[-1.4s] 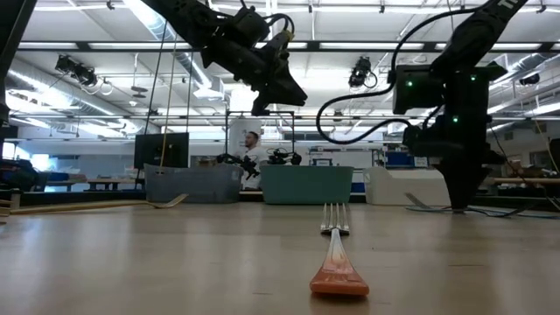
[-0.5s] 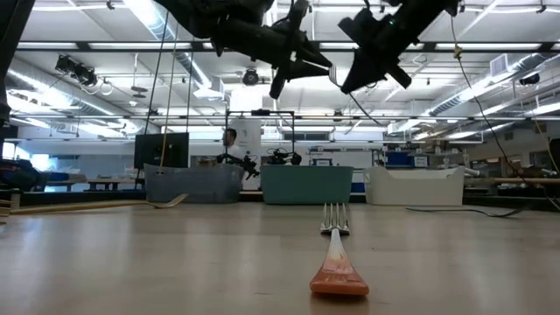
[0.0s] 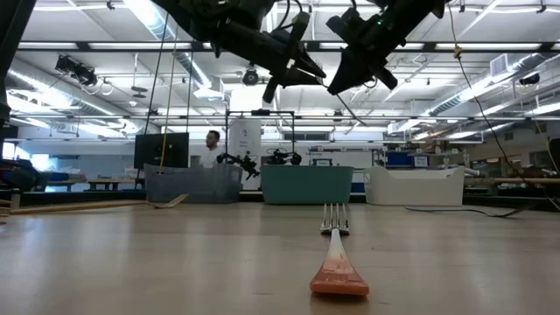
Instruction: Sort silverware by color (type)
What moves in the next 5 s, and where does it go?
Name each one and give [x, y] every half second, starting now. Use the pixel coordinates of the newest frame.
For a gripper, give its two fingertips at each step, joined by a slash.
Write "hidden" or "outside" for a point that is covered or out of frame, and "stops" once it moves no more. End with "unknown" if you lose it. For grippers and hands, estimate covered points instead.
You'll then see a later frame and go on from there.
blue-handled fork: [342, 101] [291, 109] [240, 117] [204, 122] [200, 147] hidden hidden hidden hidden hidden hidden
tan-handled fork: [100, 205] [100, 205] [100, 205] [100, 205] [100, 205] [100, 205] [100, 205] [100, 205] [112, 197] [171, 155] [230, 114]
robot's left gripper: [321, 83]/[325, 77] [322, 82]/[322, 81] [267, 89]/[267, 89] [213, 108]/[213, 109] [211, 136]/[211, 138] [200, 119]/[201, 119] [161, 145]/[164, 144] [136, 185]/[140, 184] [141, 188]/[145, 187] [125, 211]/[128, 211] [214, 152]/[215, 152]
robot's right gripper: [331, 93]/[332, 94] [326, 91]/[328, 92] [329, 76]/[333, 81] [331, 73]/[335, 77] [336, 78]/[340, 83] [341, 82]/[345, 86] [344, 84]/[347, 89] [344, 84]/[347, 88] [344, 83]/[347, 88] [344, 84]/[348, 89] [331, 69]/[334, 75]

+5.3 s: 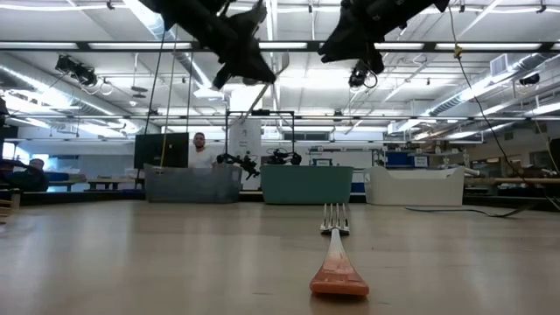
tan-handled fork: [265, 89] [274, 81] [286, 83] [305, 99] [312, 118] [311, 139] hidden hidden hidden hidden hidden
robot's left gripper: [275, 80]/[276, 79] [287, 62]/[288, 61] [287, 66]/[287, 65] [267, 75]/[270, 71] [247, 87]/[250, 84] [244, 90]/[248, 86] [241, 93]/[244, 90] [226, 103]/[230, 99] [232, 98]/[235, 95] stops
robot's right gripper: [319, 53]/[322, 60] [299, 35]/[305, 45] [289, 49]/[294, 57] [303, 69]/[304, 69] [312, 115]/[313, 115] [307, 135]/[308, 134] [309, 124]/[312, 121] [343, 77]/[346, 76] [409, 117]/[414, 120] [450, 180]/[455, 182] [457, 211]/[461, 210]

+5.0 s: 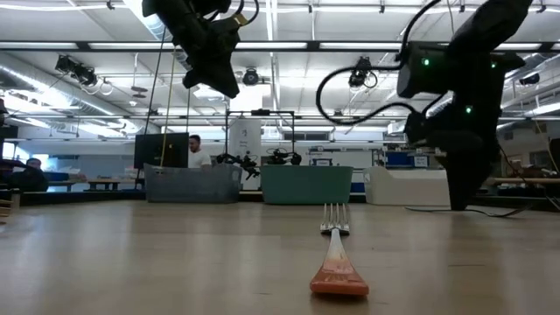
blue-handled fork: [472, 210] [407, 145] [343, 81] [299, 45] [287, 52] [274, 60] [219, 117] [186, 152] hidden hidden hidden
robot's left gripper: [234, 97]/[237, 94] [235, 97]/[238, 93] [258, 77]/[262, 72] [277, 46]/[281, 39] [278, 45]/[281, 40] [274, 50]/[274, 50] [212, 116]/[213, 116] [196, 156]/[196, 156] [179, 138]/[181, 137] [187, 103]/[187, 98] [208, 77]/[209, 69]
robot's right gripper: [457, 211]/[461, 210] [458, 214]/[458, 214] [334, 83]/[334, 83] [291, 46]/[291, 46] [277, 46]/[277, 46] [280, 48]/[282, 50] [296, 40]/[298, 42] [298, 41]/[300, 43] [333, 50]/[335, 53] [434, 80]/[440, 84] outside

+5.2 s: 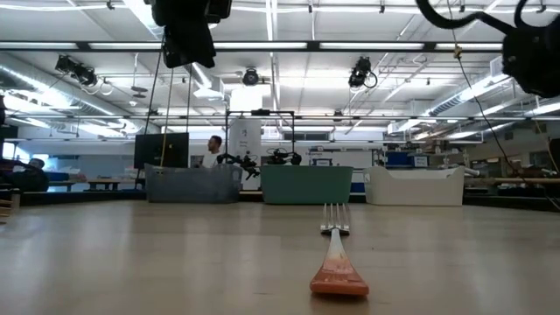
orange-handled fork: hidden hidden hidden hidden hidden hidden [479, 104] [407, 100] [394, 128] [403, 171] hidden
robot's left gripper: [210, 66]/[211, 57] [198, 54]/[199, 44] [198, 54]/[199, 43] [199, 53]/[200, 43] [199, 54]/[200, 44] [212, 60]/[214, 51] [261, 50]/[265, 42] [256, 73]/[259, 69] [249, 82]/[252, 80] [242, 89]/[245, 86] [199, 105]/[202, 102]
robot's right gripper: outside outside outside outside outside outside [446, 94]/[446, 94] [406, 77]/[406, 77] [389, 127]/[389, 127] [403, 170]/[404, 168] [408, 137]/[411, 134]

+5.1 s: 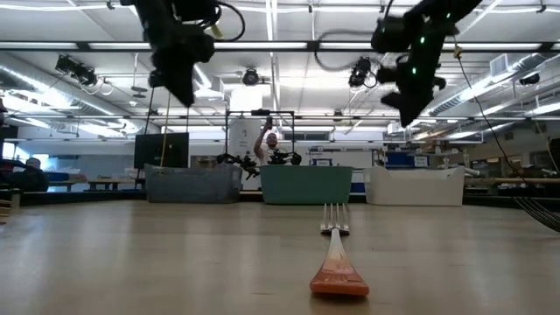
tan-handled fork: [3, 212] [3, 212] [3, 212] [3, 212] [4, 210] [34, 191] [184, 133] [253, 95] [259, 77] [285, 45] [291, 66]
robot's left gripper: [187, 107]/[190, 103] [115, 112]/[117, 109] outside/[1, 123] outside outside outside [221, 108]/[222, 107] [254, 76]/[255, 75] [265, 54]/[266, 54] [286, 27]/[287, 27] [294, 48]/[294, 47]
robot's right gripper: [404, 128]/[408, 125] [403, 98]/[409, 98] [420, 105]/[425, 104] [422, 105]/[426, 104] [421, 105]/[426, 105] [420, 106]/[424, 106] [405, 102]/[409, 102] [381, 88]/[385, 89] [350, 65]/[354, 69] [309, 35]/[310, 39] [291, 64]/[293, 67]

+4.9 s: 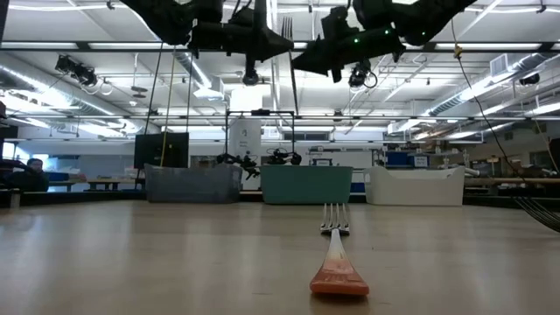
tan-handled fork: [291, 66] [291, 70] [291, 75] [293, 81] [300, 97] [309, 138] hidden hidden hidden hidden hidden
robot's left gripper: [294, 47]/[294, 46] [294, 52]/[294, 51] [294, 56]/[294, 56] [297, 61]/[297, 60] [287, 67]/[288, 64] [270, 54]/[271, 50] [267, 67]/[269, 62] [273, 77]/[274, 73] [281, 67]/[282, 63] [290, 48]/[291, 43] [297, 42]/[298, 35]
robot's right gripper: [293, 61]/[294, 65] [295, 56]/[298, 59] [292, 62]/[294, 66] [285, 71]/[287, 74] [296, 86]/[296, 86] [301, 135]/[302, 135] [302, 159]/[304, 158] [343, 99]/[347, 101] [444, 101]/[454, 105] [506, 99]/[523, 109] outside

